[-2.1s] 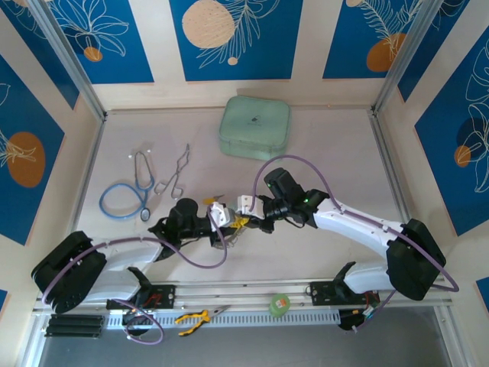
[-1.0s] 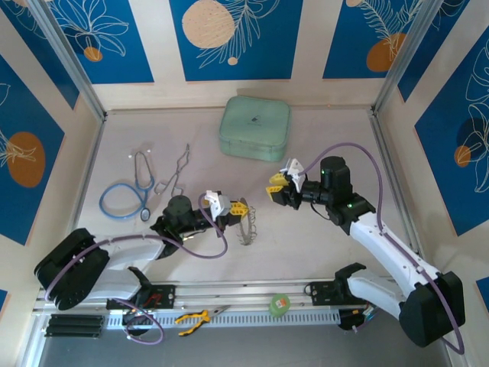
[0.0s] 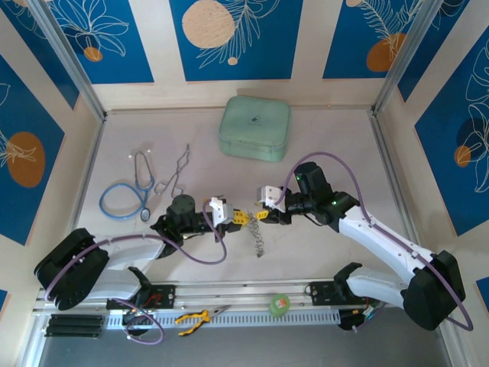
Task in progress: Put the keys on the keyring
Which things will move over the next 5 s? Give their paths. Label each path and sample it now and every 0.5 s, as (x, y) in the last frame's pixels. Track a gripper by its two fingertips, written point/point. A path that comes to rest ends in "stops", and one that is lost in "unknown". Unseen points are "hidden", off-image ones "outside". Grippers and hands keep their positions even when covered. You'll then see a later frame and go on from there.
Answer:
large metal keyring with small rings: (256, 234) (248, 232) (246, 232) (244, 231) (250, 233) (249, 232) (249, 232) (248, 232) (251, 232) (251, 234) (252, 230)
robot's left gripper: (249, 219)/(249, 219) (248, 219)/(248, 219) (249, 220)/(249, 220) (249, 219)/(249, 219) (249, 219)/(249, 219) (247, 212)/(248, 217) (248, 216)/(248, 216) (248, 219)/(248, 219) (251, 219)/(251, 219) (250, 214)/(251, 221) (243, 209)/(246, 220)
robot's right gripper: (256, 214)/(257, 204) (257, 227)/(256, 217) (260, 217)/(260, 210) (256, 221)/(256, 214) (253, 219)/(253, 219) (254, 216)/(254, 215) (252, 217)/(252, 216) (258, 219)/(258, 211) (254, 218)/(255, 211) (254, 219)/(254, 219) (255, 216)/(255, 215)

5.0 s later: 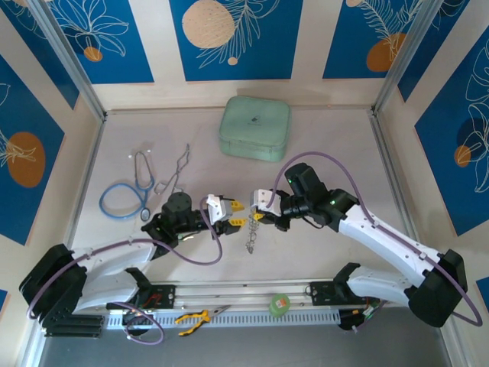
robot's left gripper: (243, 209)/(246, 219) (243, 211)/(245, 220) (244, 217)/(244, 217) stops
robot's right gripper: (255, 216)/(255, 215) (252, 217)/(252, 216) (247, 215)/(247, 213) (260, 207)/(262, 199) (253, 217)/(254, 209) (254, 228)/(253, 222) (258, 218)/(258, 212) (250, 221)/(250, 213) (248, 219)/(248, 219) stops

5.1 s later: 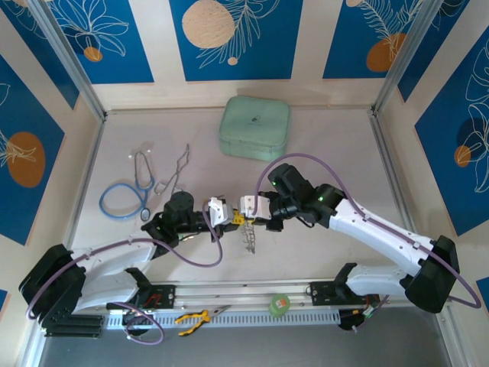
robot's left gripper: (245, 219)/(245, 219) (246, 218)/(246, 218) (247, 219)/(247, 219) (248, 220)/(248, 220) (245, 215)/(246, 223) (243, 215)/(244, 221) (247, 221)/(247, 221) (245, 221)/(245, 221) (244, 222)/(244, 222) (244, 222)/(244, 222) (210, 190)/(225, 212)

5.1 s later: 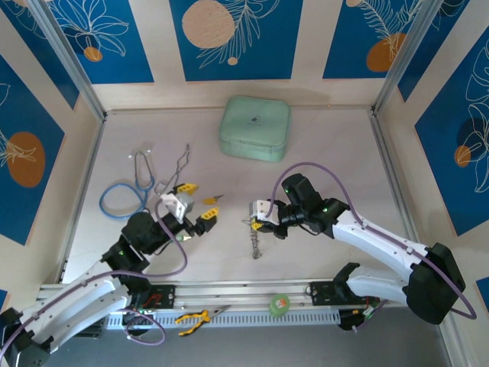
large metal keyring with small rings: (254, 236) (250, 236) (248, 236) (249, 236) (250, 236) (251, 237) (251, 240) (250, 243) (245, 244) (242, 245) (241, 245)
green-headed key: (180, 238) hidden hidden hidden hidden hidden hidden (230, 222) (233, 229) (235, 233) (235, 233)
robot's left gripper: (199, 188)/(218, 206) (171, 209)/(194, 209) (171, 233)/(187, 230) (178, 236)/(186, 235) (180, 238)/(184, 238) (182, 230)/(182, 230) (214, 209)/(214, 209) (230, 220)/(230, 220) (234, 229)/(234, 229) stops
robot's right gripper: (254, 225)/(254, 224) (253, 225)/(253, 224) (254, 225)/(254, 224) (254, 224)/(254, 224) (254, 224)/(254, 224) (255, 225)/(255, 224) (255, 227)/(255, 227) (252, 232)/(252, 231) (246, 232)/(246, 231) (243, 233)/(243, 233) (242, 230)/(242, 230)

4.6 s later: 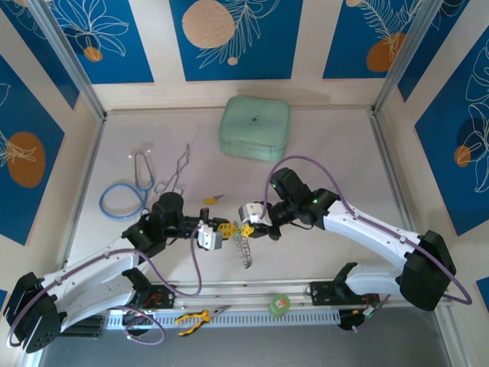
large metal keyring with small rings: (242, 245) (241, 245) (242, 244) (243, 247) (243, 246) (243, 246) (242, 244) (240, 235) (248, 234) stops
green-headed key: (235, 233) (235, 232) (235, 233) (236, 236) (236, 235) (235, 236) (235, 238) (236, 243) (228, 227) hidden (215, 242)
robot's left gripper: (236, 230)/(236, 230) (236, 229)/(236, 229) (236, 229)/(236, 229) (236, 232)/(236, 232) (238, 231)/(238, 231) (238, 232)/(238, 232) (237, 234)/(237, 234) (236, 241)/(236, 241) (229, 223)/(229, 223) (218, 225)/(218, 225) (212, 234)/(212, 234)
robot's right gripper: (243, 233)/(243, 232) (242, 230)/(242, 229) (244, 230)/(244, 230) (243, 232)/(243, 232) (243, 232)/(243, 232) (243, 233)/(242, 233) (243, 233)/(243, 233) (241, 224)/(241, 224) (249, 221)/(248, 221) (252, 222)/(252, 221) (253, 222)/(253, 222)

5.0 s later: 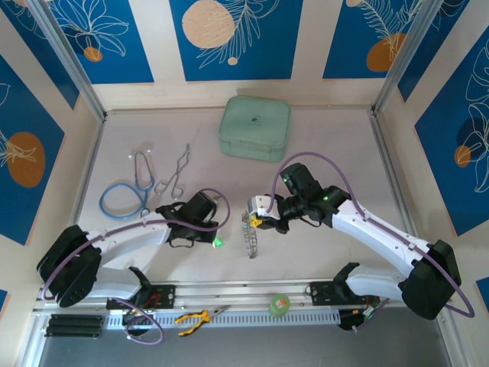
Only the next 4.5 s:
large metal keyring with small rings: (250, 235) (251, 236) (251, 236) (251, 236) (250, 237) (244, 242) (238, 245) stops
green-headed key: (215, 242) (215, 244) (215, 244) (216, 243) (216, 240) (225, 230) (228, 232) (229, 234) stops
robot's left gripper: (212, 234)/(212, 234) (203, 238)/(212, 239) (207, 238)/(213, 239) (210, 239)/(211, 239) (214, 230)/(214, 230) (220, 217)/(220, 217) (228, 229)/(228, 229) (229, 231)/(229, 231) stops
robot's right gripper: (253, 222)/(253, 222) (253, 223)/(253, 223) (253, 223)/(253, 223) (253, 224)/(253, 223) (253, 225)/(253, 224) (246, 232)/(246, 232) (238, 234)/(238, 234) stops

